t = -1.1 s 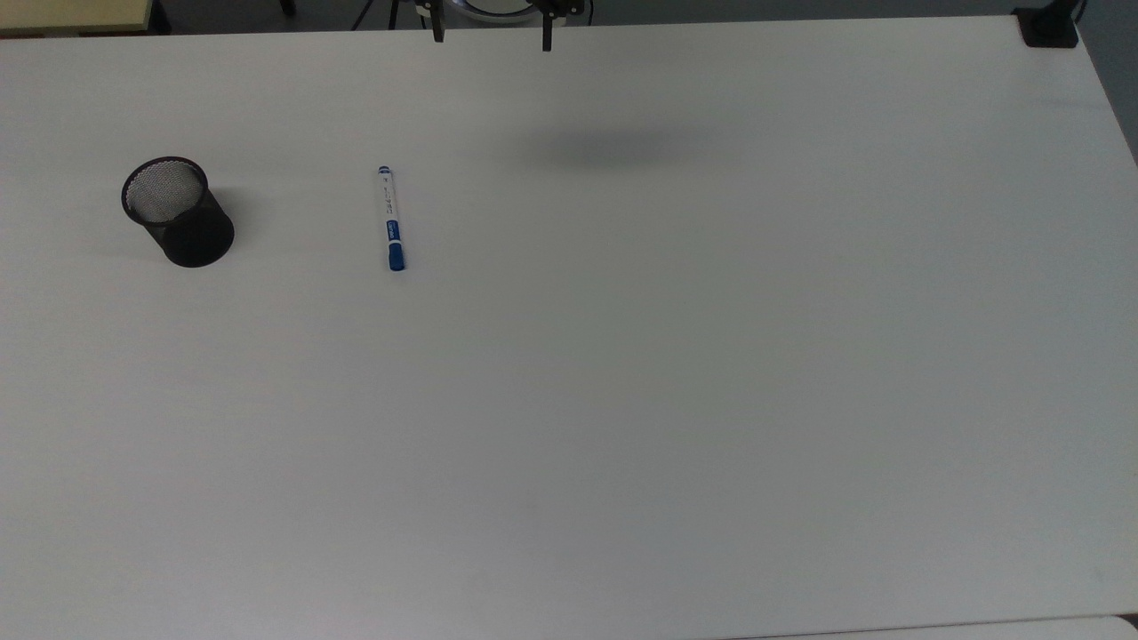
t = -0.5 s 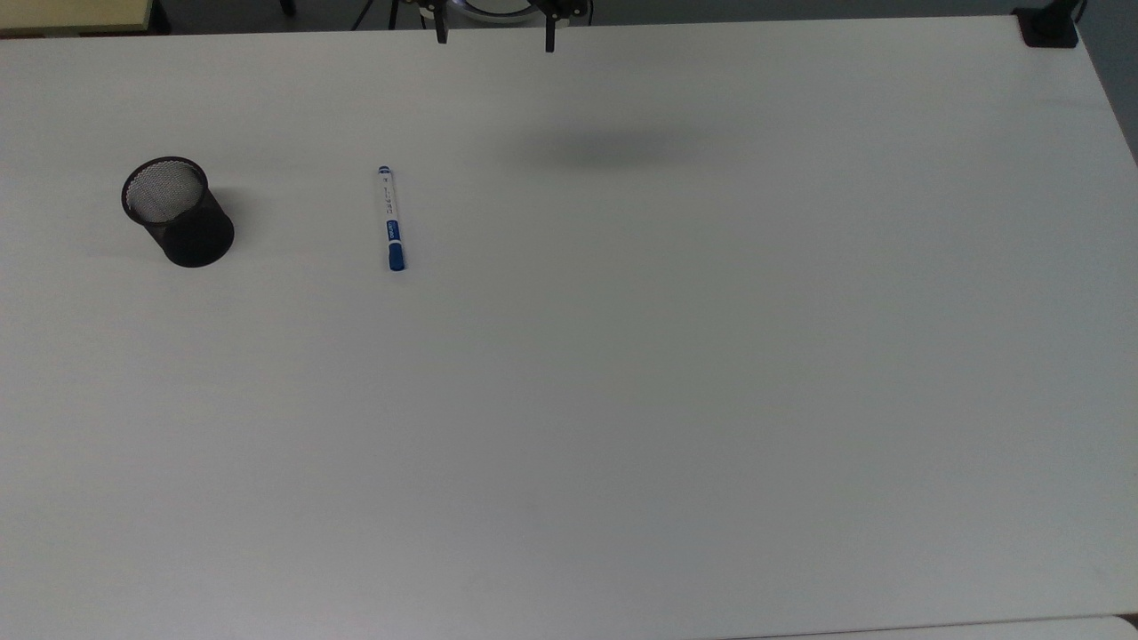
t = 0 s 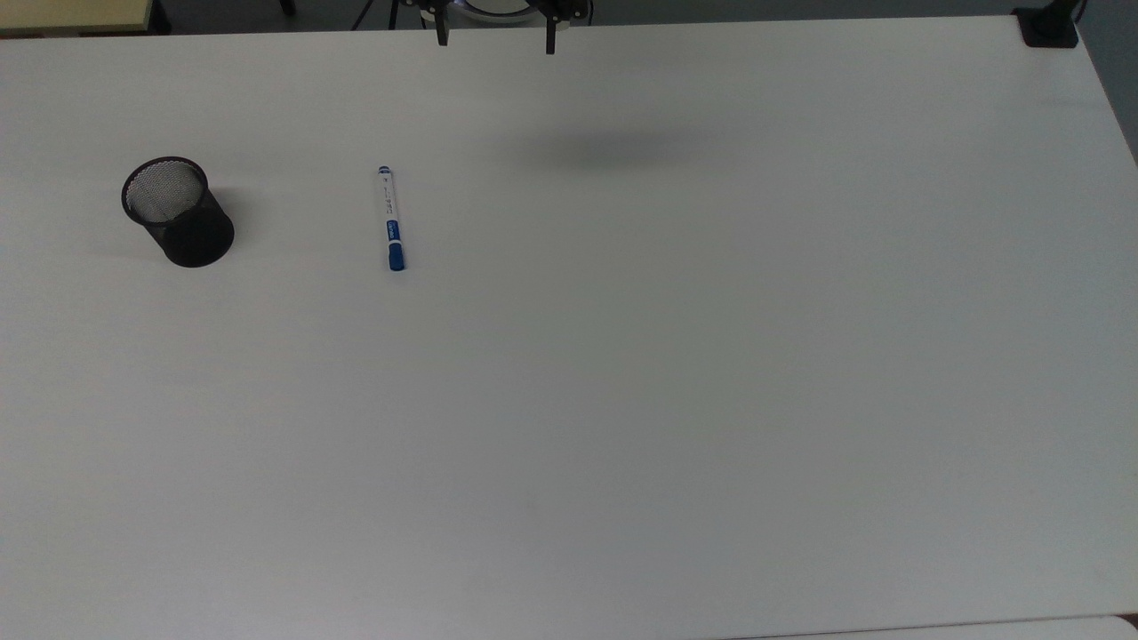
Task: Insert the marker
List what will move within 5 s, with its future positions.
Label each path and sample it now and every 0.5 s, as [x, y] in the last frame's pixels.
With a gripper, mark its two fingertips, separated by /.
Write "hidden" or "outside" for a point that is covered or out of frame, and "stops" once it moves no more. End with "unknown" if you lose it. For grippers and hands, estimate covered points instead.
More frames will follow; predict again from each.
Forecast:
blue and white marker: [391, 219] [391, 219] [391, 219] [391, 219] [391, 219] [390, 219] [382, 222] [268, 208] [167, 200] [134, 199] [151, 209]
gripper: [448, 36]/[544, 42] [396, 68]/[489, 71] [351, 150]/[436, 148] [345, 210]/[418, 205] [362, 246]/[410, 242] [377, 259]/[405, 257] [379, 262]/[394, 260] [271, 243]/[288, 244] [145, 220]/[164, 225] [99, 219]/[116, 225] [113, 219]/[137, 226]

